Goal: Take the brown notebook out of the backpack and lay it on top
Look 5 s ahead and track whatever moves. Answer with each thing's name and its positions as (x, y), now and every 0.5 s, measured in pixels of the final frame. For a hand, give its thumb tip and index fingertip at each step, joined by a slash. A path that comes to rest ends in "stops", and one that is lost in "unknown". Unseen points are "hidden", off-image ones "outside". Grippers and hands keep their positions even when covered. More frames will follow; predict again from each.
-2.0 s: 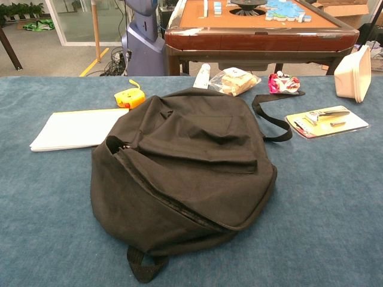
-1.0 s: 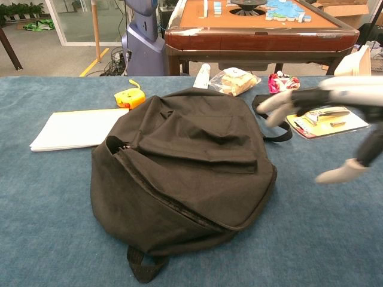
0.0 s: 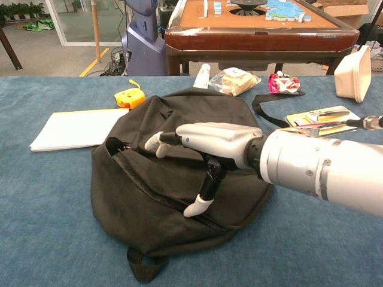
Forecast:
black backpack: (183, 172) (182, 172) (181, 171) (181, 171) (180, 168) (180, 165) (180, 163) (180, 163) (180, 163) (180, 165) (180, 168)
left robot hand: outside outside outside (26, 112)/(41, 102) (79, 146)/(97, 131) (118, 182)/(145, 160) (147, 193)/(175, 169) (166, 184)/(192, 162) (161, 190)/(194, 167) (159, 210)/(205, 176) (151, 221)/(205, 178)
right robot hand: (185, 215)/(146, 148) (186, 189)/(157, 140) (191, 139)/(177, 125) (191, 117)/(180, 111) (191, 100)/(181, 95) (189, 89)/(180, 83) (188, 84)/(178, 78) (185, 84)/(176, 78) (187, 80)/(178, 75) (186, 81)/(178, 75) (192, 87)/(184, 81)

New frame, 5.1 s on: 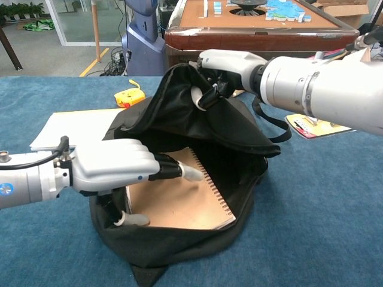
brown spiral notebook: (175, 195) (177, 197) (177, 192) (174, 183) (174, 182) (174, 181) (175, 181) (175, 181) (176, 182) (177, 182) (181, 181)
left robot hand: (148, 222)/(202, 178) (152, 230)/(208, 187) (153, 225)/(206, 181) (144, 199)/(191, 151) (136, 199)/(191, 154) (116, 199)/(171, 157) (111, 213)/(168, 178) (114, 214)/(167, 181) (127, 207)/(182, 164) (133, 208)/(189, 168) (141, 208)/(194, 168)
right robot hand: (194, 88)/(186, 82) (196, 88)/(187, 82) (196, 89)/(188, 83) (199, 85)/(190, 80) (196, 87)/(187, 81) (195, 87)/(186, 81) (197, 89)/(188, 83) (200, 89)/(191, 83) (199, 89)/(191, 83) (202, 88)/(193, 83) (203, 88)/(194, 82)

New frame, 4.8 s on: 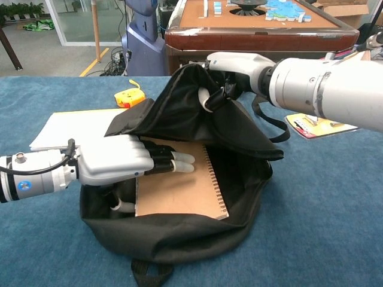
black backpack: (180, 167) (182, 167) (182, 167) (182, 167) (182, 167) (183, 167) (185, 168) (186, 169) (186, 171) (183, 177) (186, 178)
brown spiral notebook: (179, 182) (184, 181) (190, 178) (188, 177) (178, 177) (172, 167) (173, 139) (165, 99) (142, 69) (120, 52) (122, 58)
left robot hand: (139, 209)/(193, 169) (145, 206)/(196, 166) (153, 195)/(190, 173) (158, 183)/(180, 183) (161, 168)/(181, 171) (162, 133)/(181, 135) (148, 85)/(166, 78) (117, 22)/(136, 15) (90, 0)/(108, 0) outside outside
right robot hand: (202, 88)/(193, 83) (204, 87)/(195, 81) (206, 87)/(197, 82) (208, 86)/(200, 81) (212, 83)/(203, 77) (218, 80)/(208, 75) (226, 76)/(217, 72) (229, 78)/(219, 74) (228, 88)/(216, 79) (225, 121)/(208, 88) (264, 97)/(235, 28)

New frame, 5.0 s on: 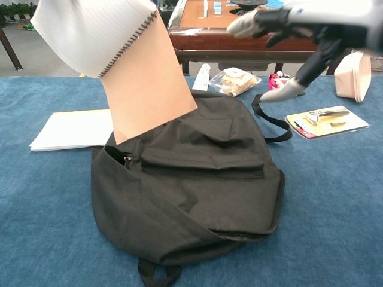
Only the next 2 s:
brown spiral notebook: (121, 57) (142, 78) (153, 108) (161, 128) (161, 128)
left robot hand: outside (117, 23)/(136, 7) (136, 67)/(155, 29) (117, 88)/(132, 36) (52, 69)/(62, 17)
right robot hand: (261, 99)/(228, 30) (305, 59)/(334, 2) (320, 54)/(355, 0) (339, 45)/(363, 4) (361, 30)/(358, 13)

